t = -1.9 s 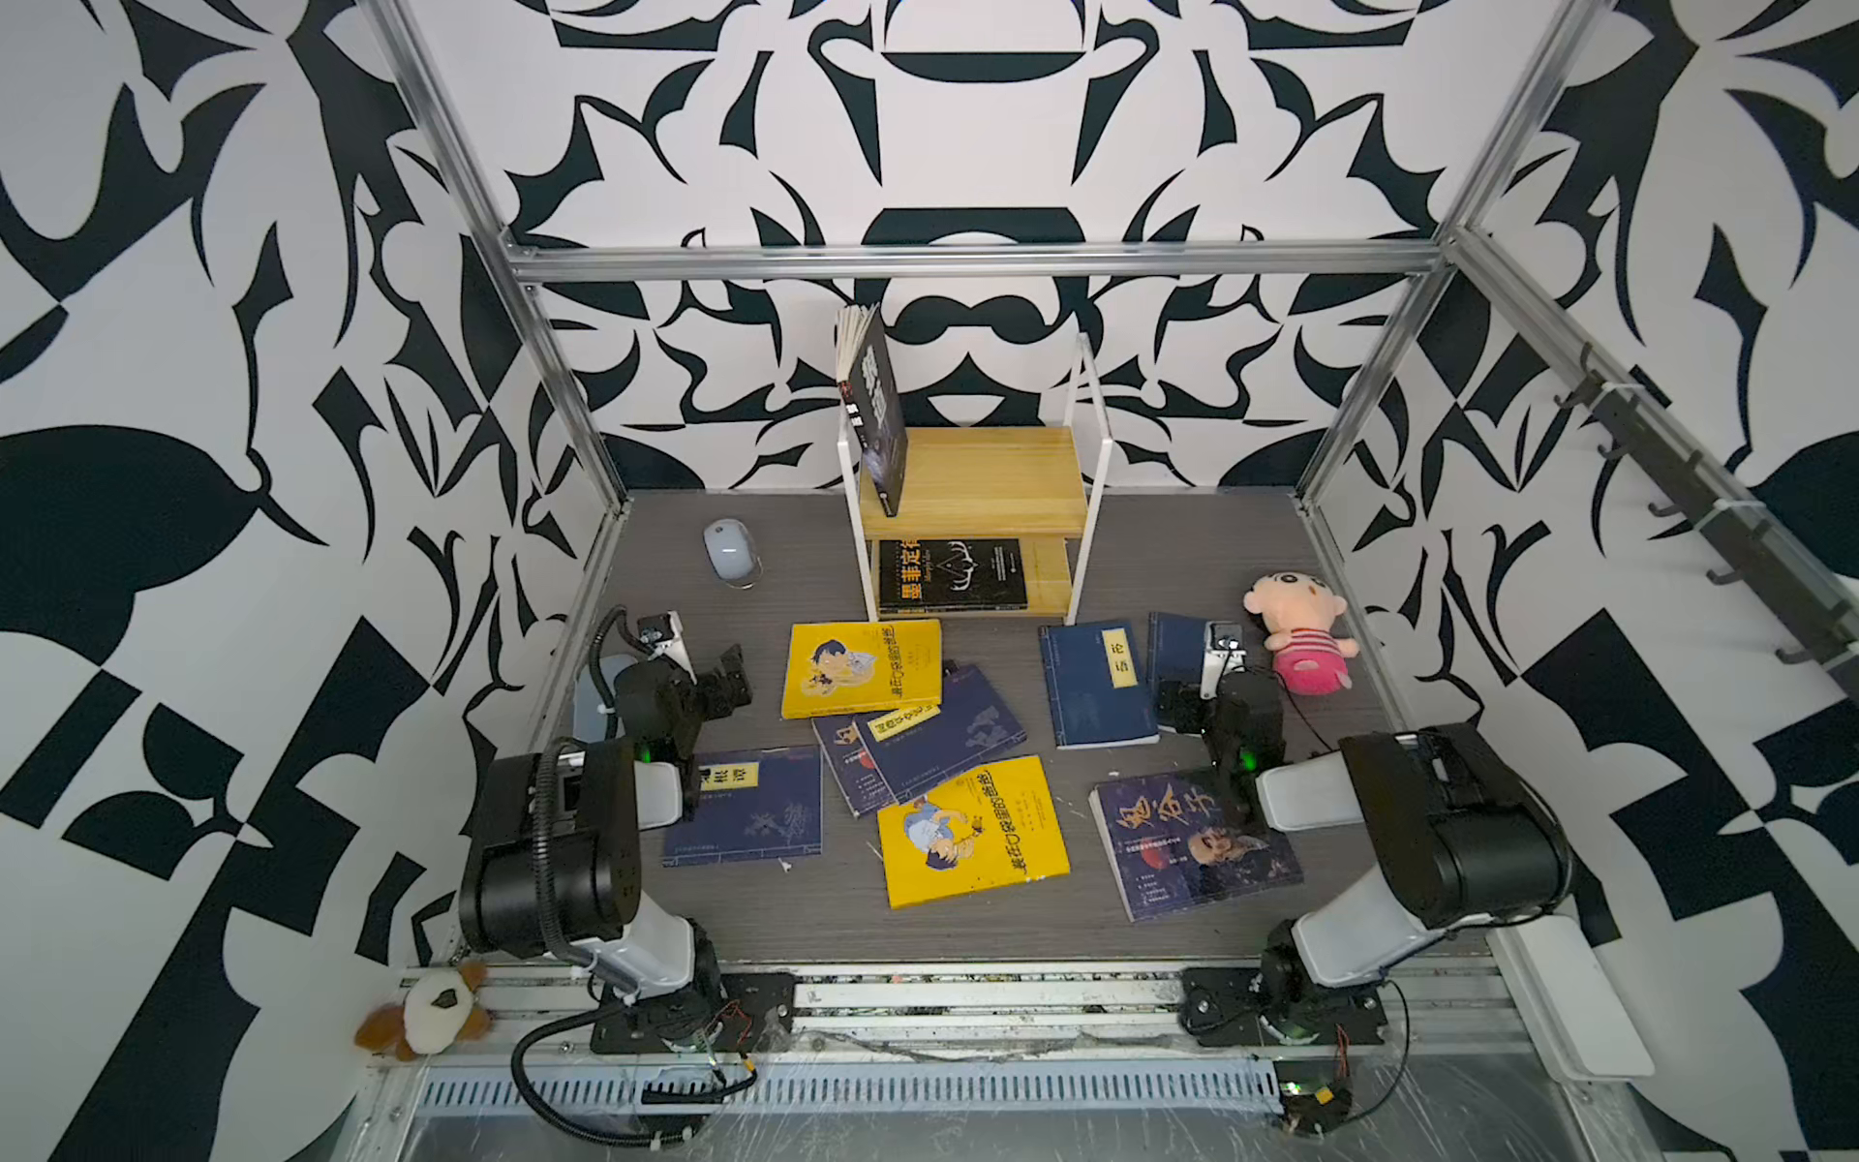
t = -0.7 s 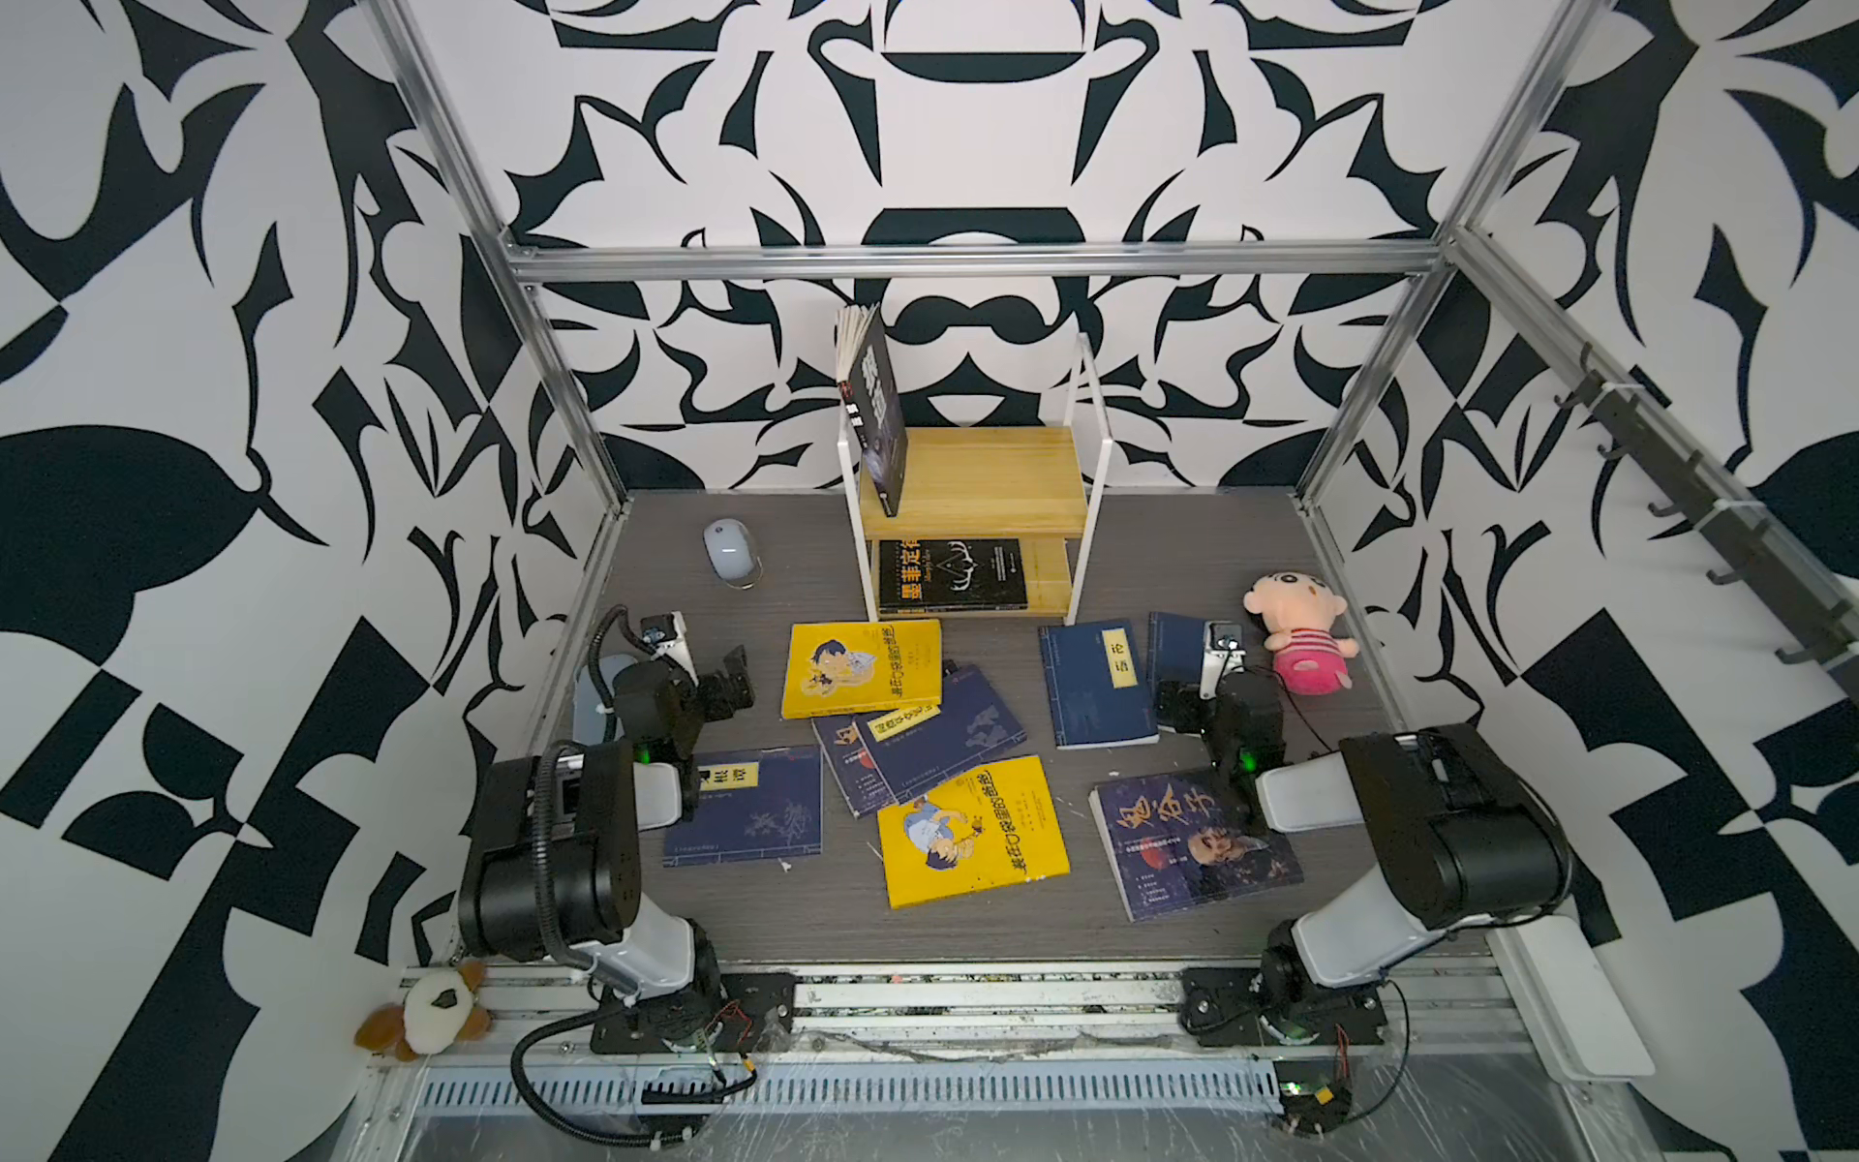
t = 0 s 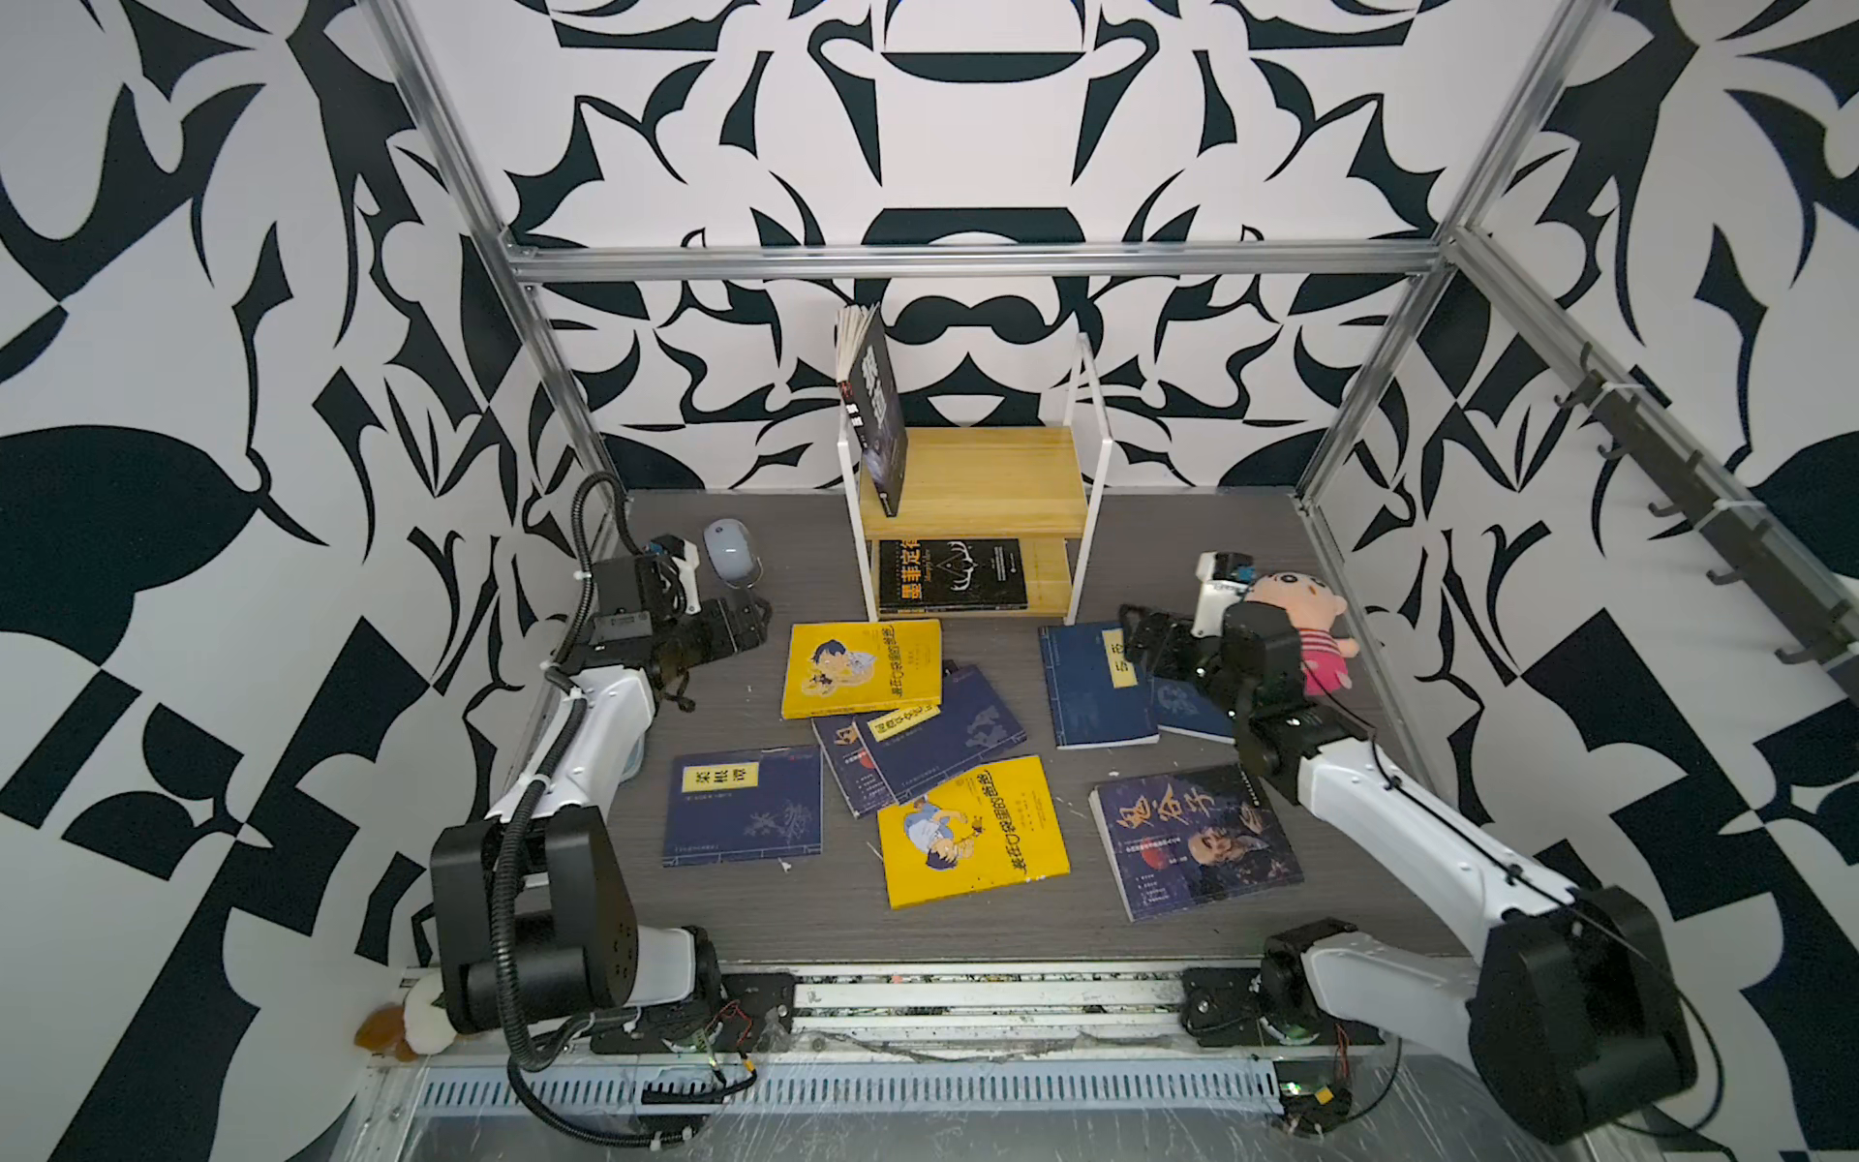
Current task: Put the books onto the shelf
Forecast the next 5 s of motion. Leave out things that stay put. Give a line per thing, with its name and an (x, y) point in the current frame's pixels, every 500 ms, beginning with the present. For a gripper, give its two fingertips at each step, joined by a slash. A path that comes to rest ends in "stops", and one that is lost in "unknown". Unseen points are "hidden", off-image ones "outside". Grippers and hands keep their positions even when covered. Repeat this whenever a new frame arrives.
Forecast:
yellow cartoon book: (863, 668) (863, 668) (863, 668) (862, 668) (861, 665) (866, 651) (861, 633) (857, 626) (851, 628) stops
robot's left gripper: (703, 628)/(767, 607) (740, 688)/(788, 660) (775, 686)/(807, 664) (786, 679)/(805, 666) (783, 680)/(812, 660) (750, 659)/(799, 625) (786, 651)/(809, 611) (799, 620)/(801, 615) (787, 614)/(791, 608) stops
robot's right gripper: (1123, 609)/(1183, 621) (984, 650)/(1020, 668) (944, 670)/(967, 692) (919, 661)/(934, 684) (922, 680)/(924, 683) (940, 678)/(941, 682) (935, 645)/(935, 648) (925, 640)/(925, 643) (961, 636)/(988, 645) (883, 716)/(917, 668) (846, 700)/(864, 651)

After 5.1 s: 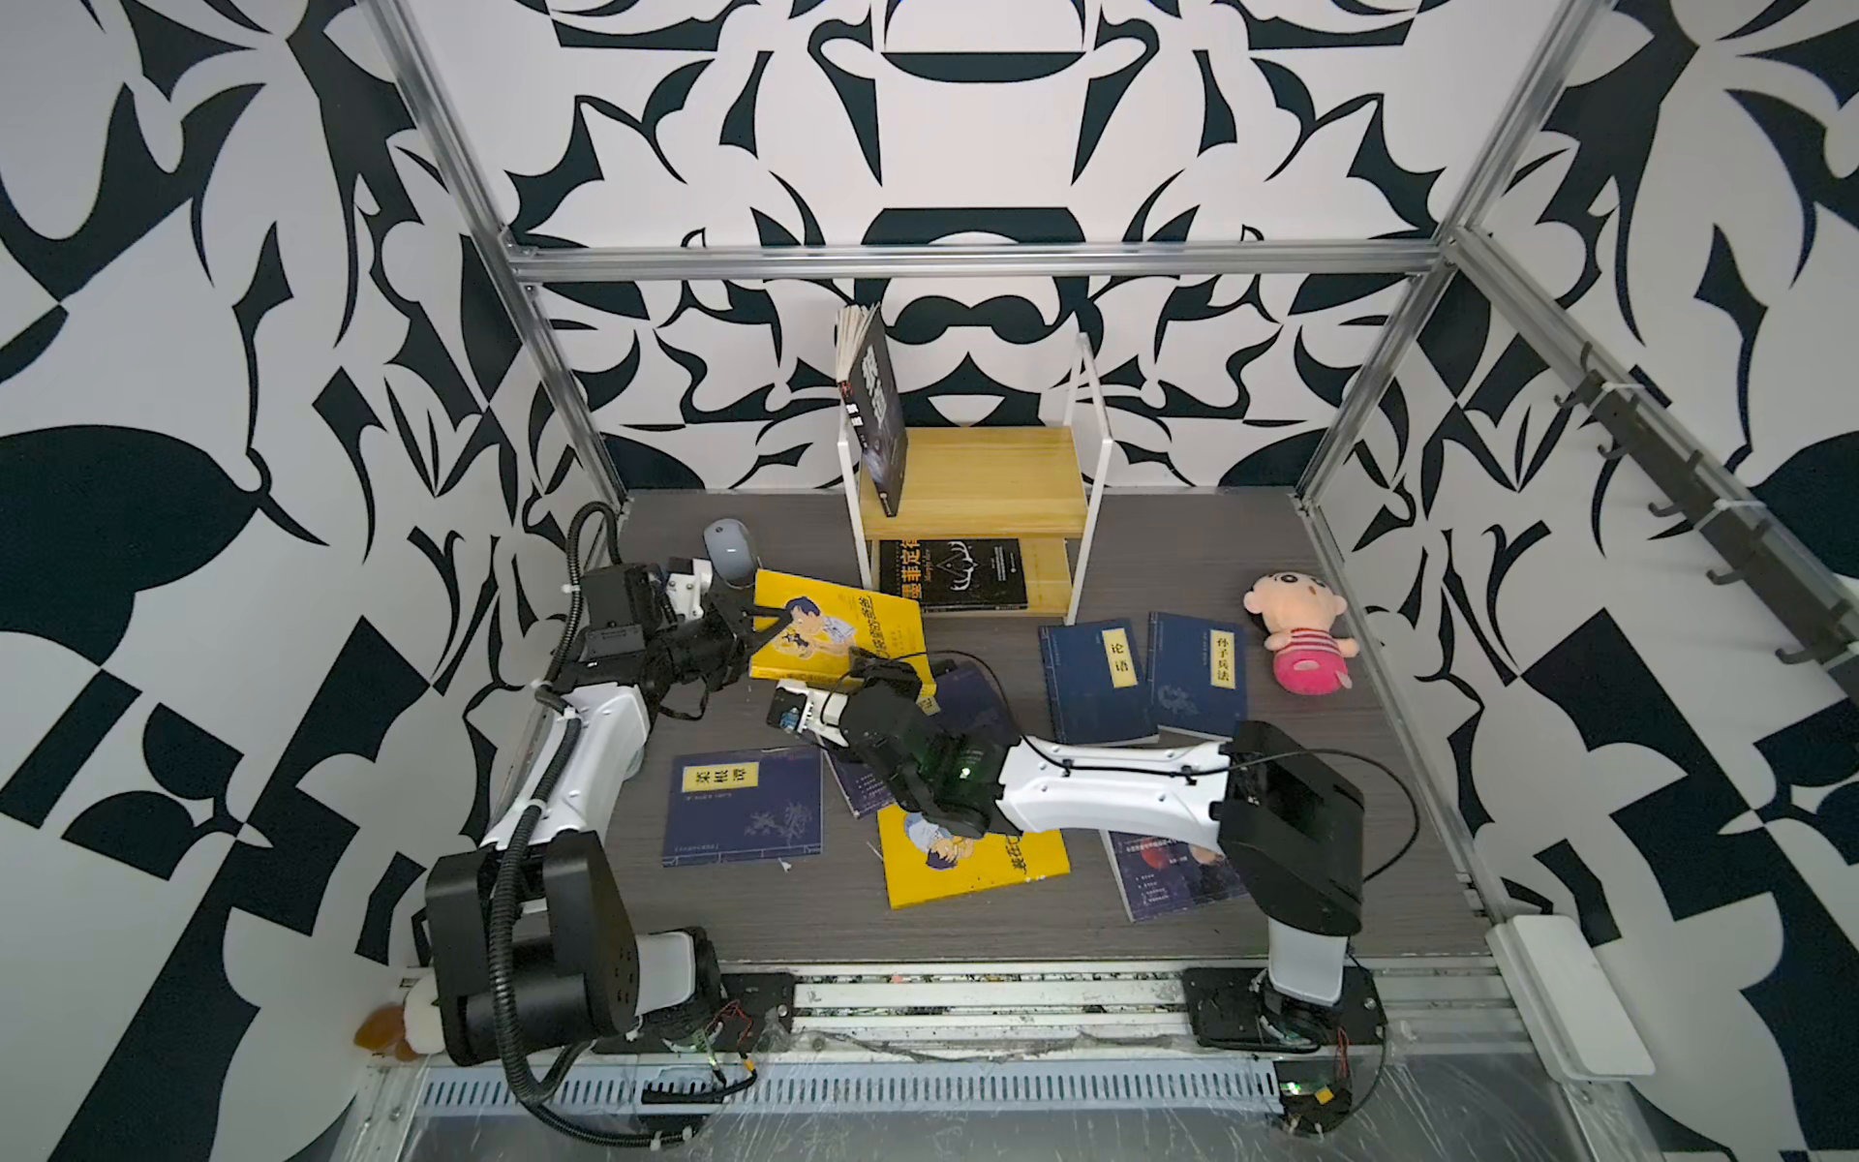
yellow cartoon book: (840, 633) (845, 651) (866, 613) (967, 474) (953, 383) (938, 389) (932, 389) (903, 392) (909, 401) stops
robot's left gripper: (784, 623)/(788, 616) (778, 637)/(795, 605) (712, 602)/(762, 568) (708, 661)/(770, 645) (719, 669)/(779, 658) stops
robot's right gripper: (840, 693)/(856, 648) (845, 661)/(847, 655) (898, 648)/(902, 643) (978, 513)/(985, 511) (951, 414)/(958, 414) (932, 423)/(938, 423) (923, 424)/(930, 424) (901, 430)/(916, 428) (880, 467)/(908, 459) (917, 483)/(937, 476) (983, 430)/(985, 430)

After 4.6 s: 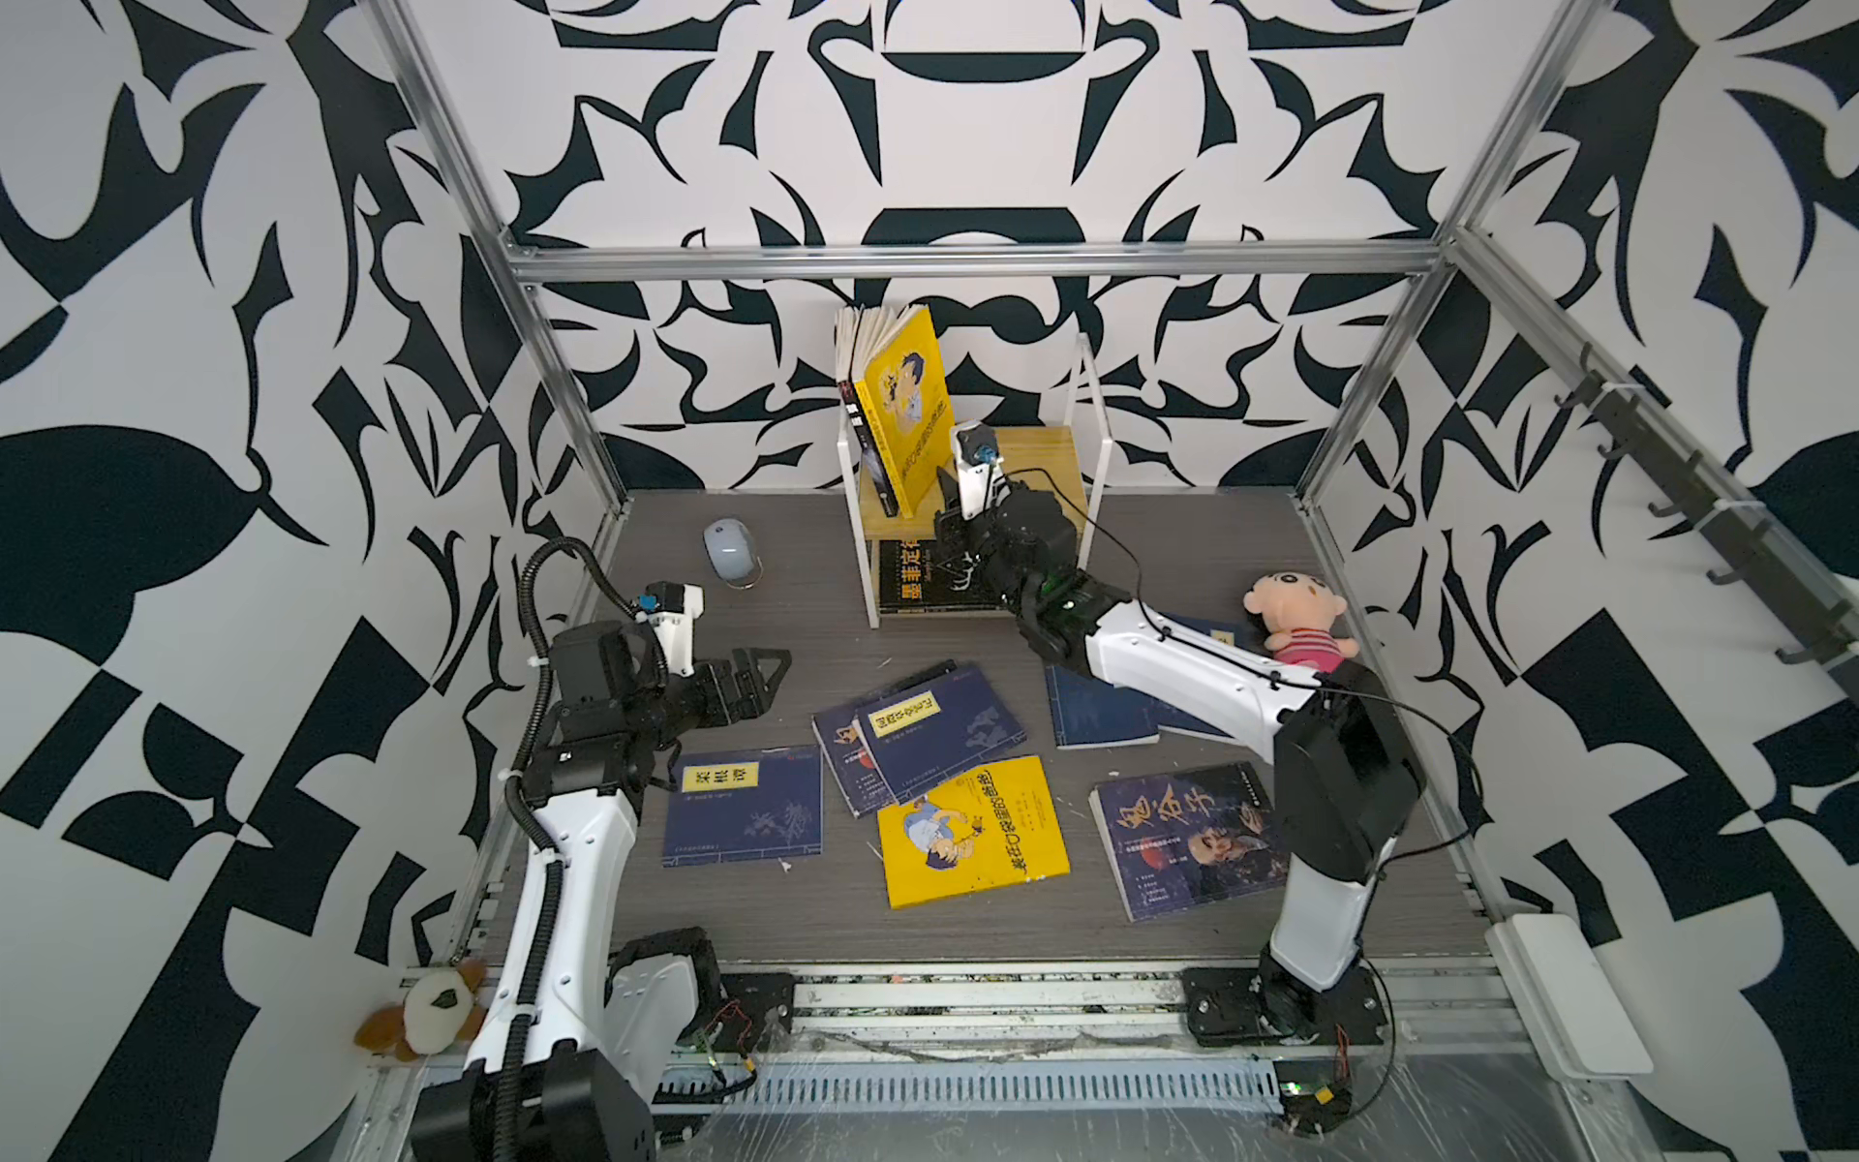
robot's left gripper: (729, 665)/(788, 657) (729, 665)/(788, 657) (729, 665)/(788, 657) (729, 665)/(788, 657) (731, 665)/(790, 657) (767, 692)/(817, 668) (820, 744)/(858, 711) (845, 763)/(874, 735) (855, 761)/(878, 739) stops
robot's right gripper: (939, 469)/(955, 463) (980, 434)/(982, 433) (943, 432)/(945, 432) (916, 434)/(917, 434) (915, 443)/(925, 440) (962, 488)/(1011, 470) (993, 658)/(1036, 643) (999, 699)/(1037, 700) (999, 710)/(1033, 720) (996, 718)/(1006, 723) (993, 691)/(1001, 697)

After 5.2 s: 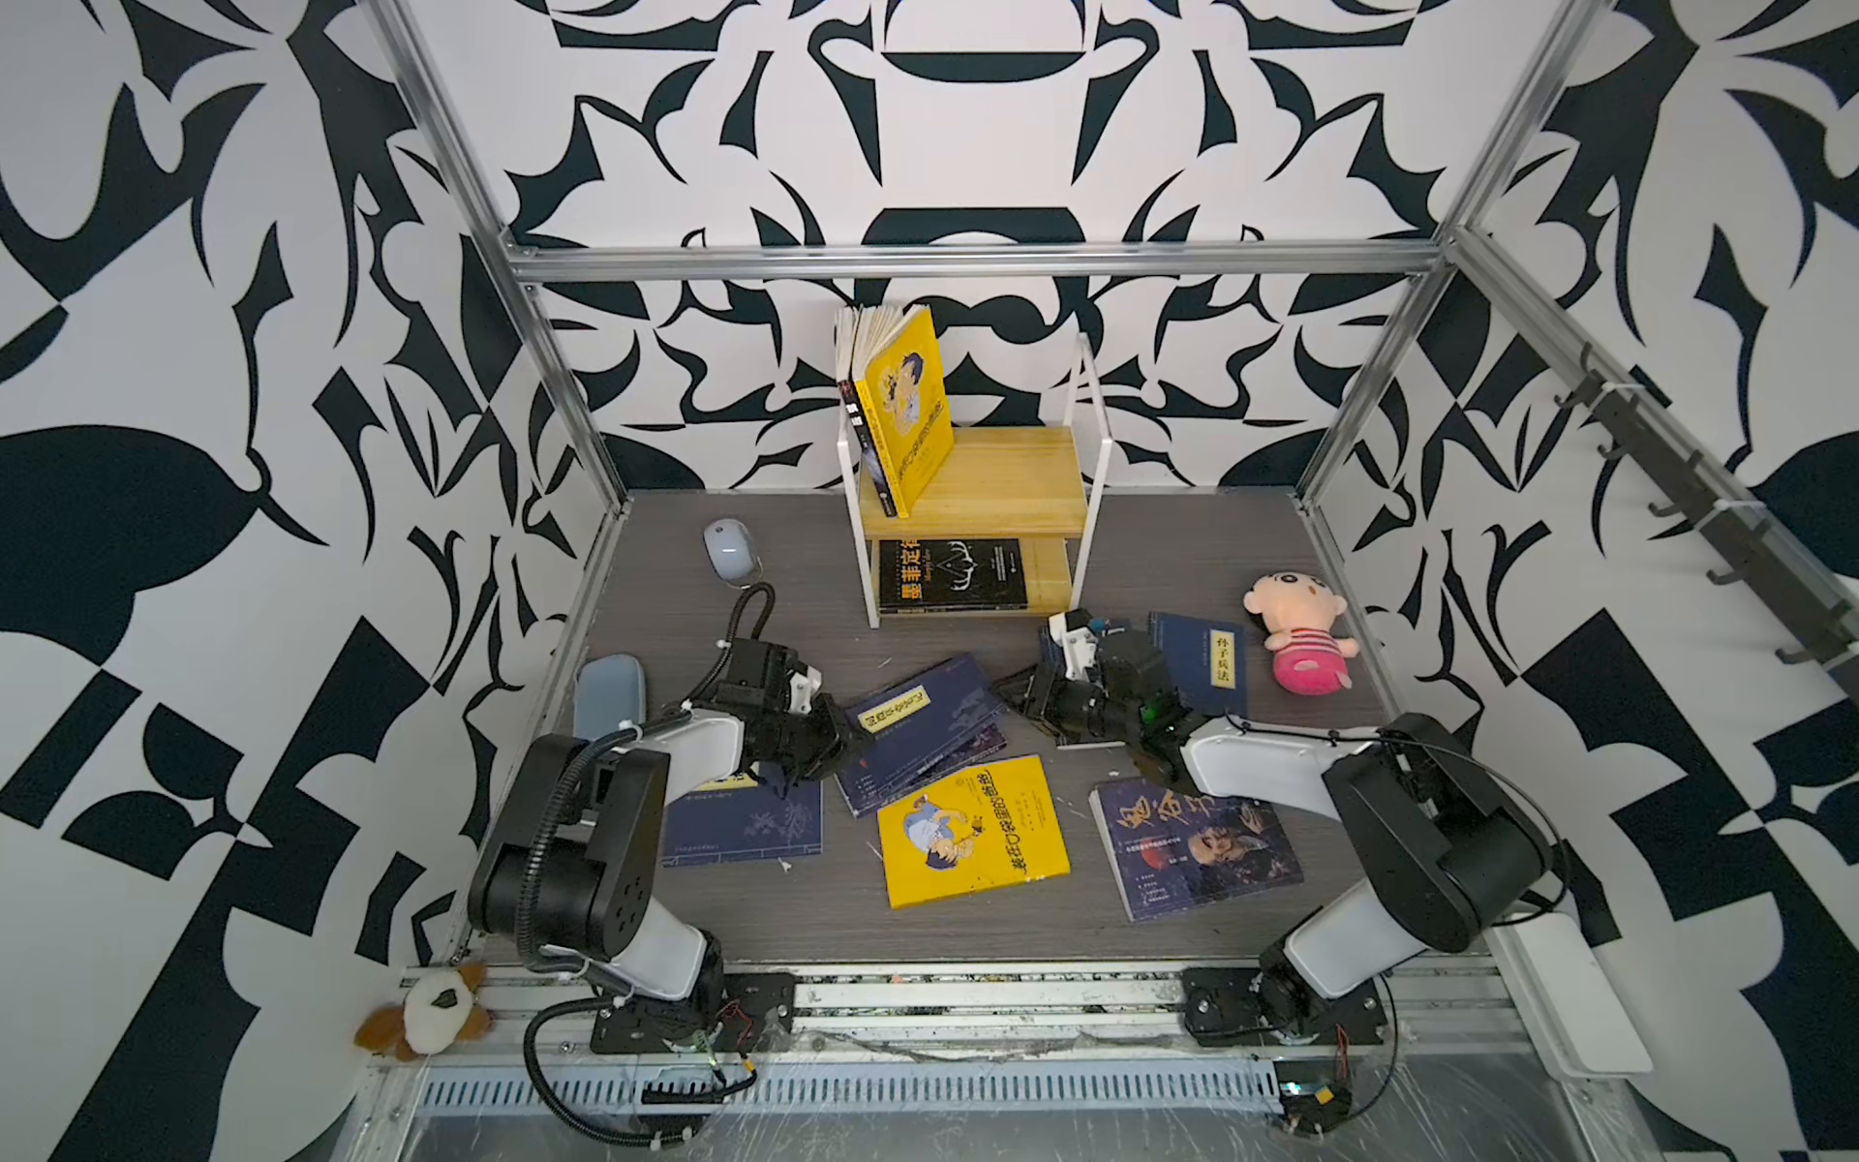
navy book with yellow label: (921, 720) (924, 713) (927, 706) (913, 664) (898, 661) (895, 668) (900, 674) (906, 683) (956, 642) (952, 600) (951, 581)
robot's left gripper: (863, 752)/(875, 740) (863, 752)/(876, 740) (848, 742)/(880, 711) (848, 698)/(869, 660) (861, 668)/(863, 663) (860, 669)/(863, 664) (866, 677)/(868, 672) (877, 686)/(882, 678) (814, 679)/(848, 637) (738, 666)/(783, 627) (717, 664)/(764, 626)
robot's right gripper: (989, 688)/(999, 697) (977, 699)/(992, 712) (989, 700)/(990, 702) (984, 657)/(984, 659) (963, 662)/(965, 670) (973, 697)/(1008, 688) (936, 737)/(956, 698) (926, 712)/(926, 709) (967, 664)/(968, 661) (973, 598)/(973, 595) (957, 586)/(957, 584)

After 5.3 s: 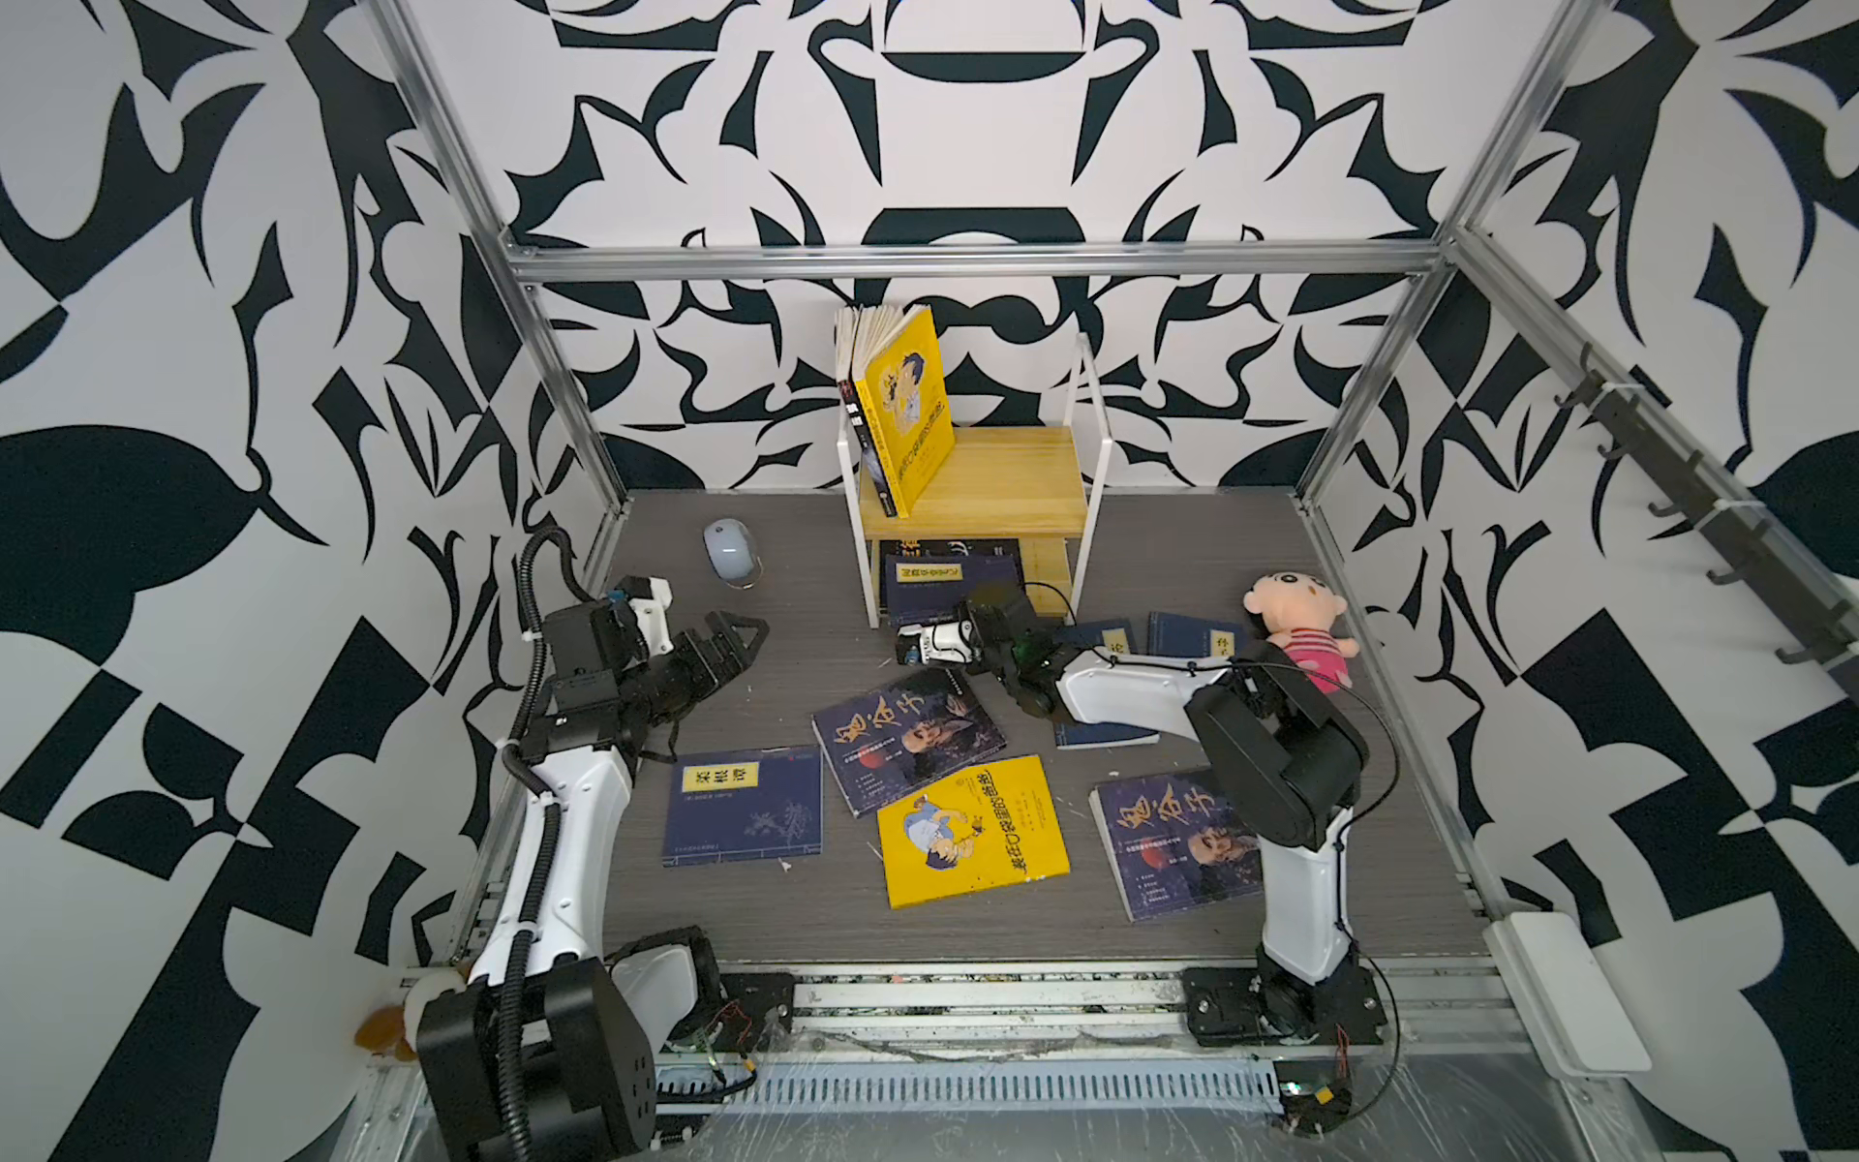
robot's left gripper: (717, 664)/(765, 627) (717, 664)/(765, 627) (717, 664)/(765, 627) (716, 664)/(764, 627) (715, 664)/(763, 626) (714, 664)/(762, 627) (714, 664)/(762, 627) (765, 691)/(812, 655) (827, 792)/(868, 751) (860, 809)/(894, 770) (869, 783)/(887, 763)
robot's right gripper: (961, 607)/(961, 604) (961, 603)/(961, 600) (953, 629)/(950, 602) (952, 631)/(951, 610) (960, 617)/(959, 606) (962, 604)/(962, 594) (960, 603)/(960, 592) (960, 619)/(977, 574) (974, 676)/(1007, 658) (972, 716)/(1005, 709) (970, 716)/(995, 712)

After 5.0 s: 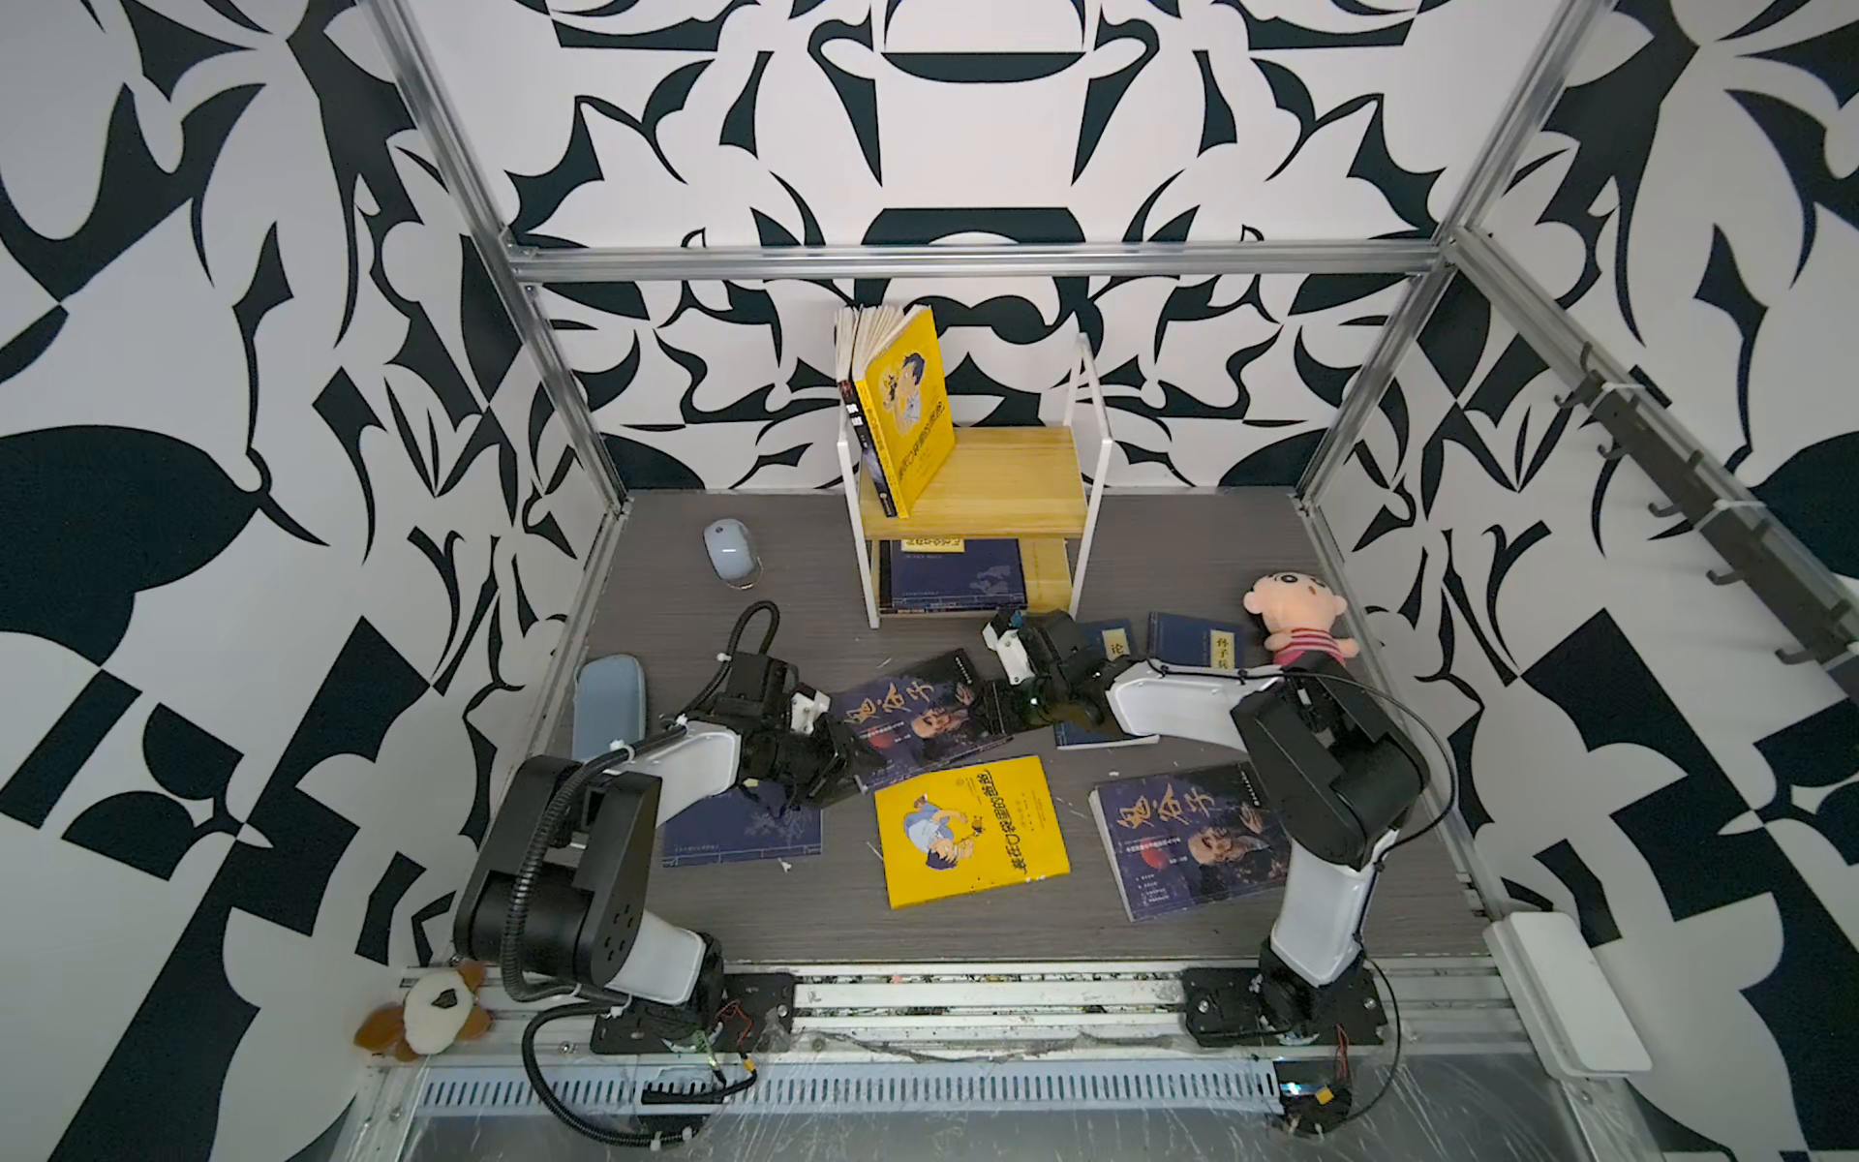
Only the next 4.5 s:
purple portrait book: (912, 720) (918, 706) (921, 693) (931, 700) (939, 680) (956, 607) (1043, 436) (1003, 416) (964, 396) (935, 397)
robot's left gripper: (869, 783)/(887, 763) (877, 755)/(883, 747) (884, 739)/(891, 732) (890, 742)/(896, 735) (861, 727)/(892, 697) (757, 682)/(811, 665) (702, 681)/(769, 668) stops
robot's right gripper: (970, 716)/(995, 712) (977, 725)/(1008, 715) (952, 770)/(977, 724) (947, 730)/(958, 705) (961, 712)/(964, 706) (990, 655)/(995, 650) (1042, 483)/(1049, 483) (993, 437)/(1000, 437) (958, 426)/(964, 426) (923, 437)/(929, 436)

